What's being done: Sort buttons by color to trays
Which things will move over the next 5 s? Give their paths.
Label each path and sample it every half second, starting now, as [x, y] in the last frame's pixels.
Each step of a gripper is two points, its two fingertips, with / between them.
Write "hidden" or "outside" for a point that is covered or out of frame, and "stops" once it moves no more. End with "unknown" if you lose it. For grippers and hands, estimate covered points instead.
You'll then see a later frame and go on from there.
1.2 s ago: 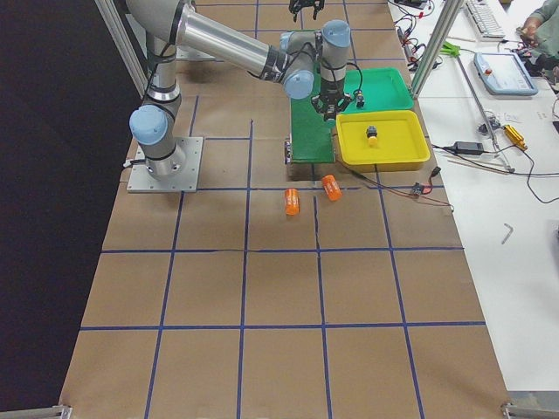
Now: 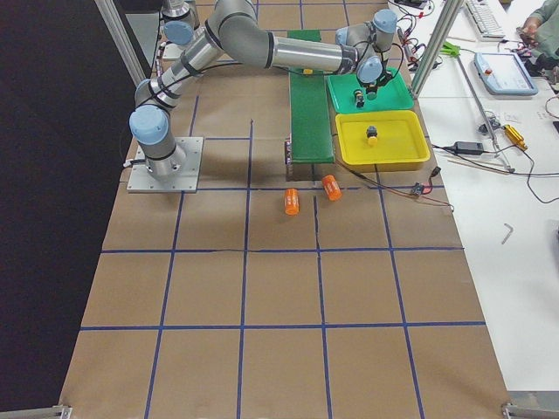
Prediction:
yellow push button: [307, 68] [307, 75] [308, 83] [308, 91] [309, 99] [310, 108] [311, 116] [320, 120] [337, 114] [369, 118] [370, 126]
robot's right gripper: [366, 92]/[374, 92] [364, 83]/[381, 82] [348, 75]/[371, 75] [316, 77]/[338, 79] [303, 85]/[325, 88] [299, 104]/[321, 105] [304, 118]/[319, 119] [311, 126]/[319, 126] [331, 119]/[340, 118] [366, 121]/[375, 120] [364, 137]/[372, 138]

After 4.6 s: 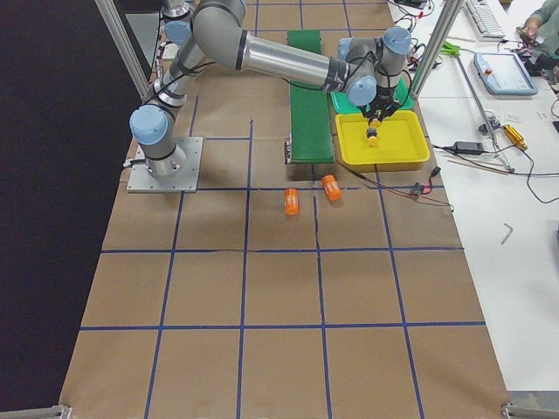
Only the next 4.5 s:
yellow push button: [376, 120] [369, 128] [361, 136] [358, 140] stops
robot's right gripper: [369, 123]/[378, 123] [361, 140]/[369, 140] [355, 133]/[372, 134] [358, 106]/[383, 109] [346, 79]/[368, 91] [333, 61]/[340, 80] [300, 58]/[297, 75] [300, 53]/[297, 70] [308, 51]/[305, 68] [308, 51]/[305, 68]

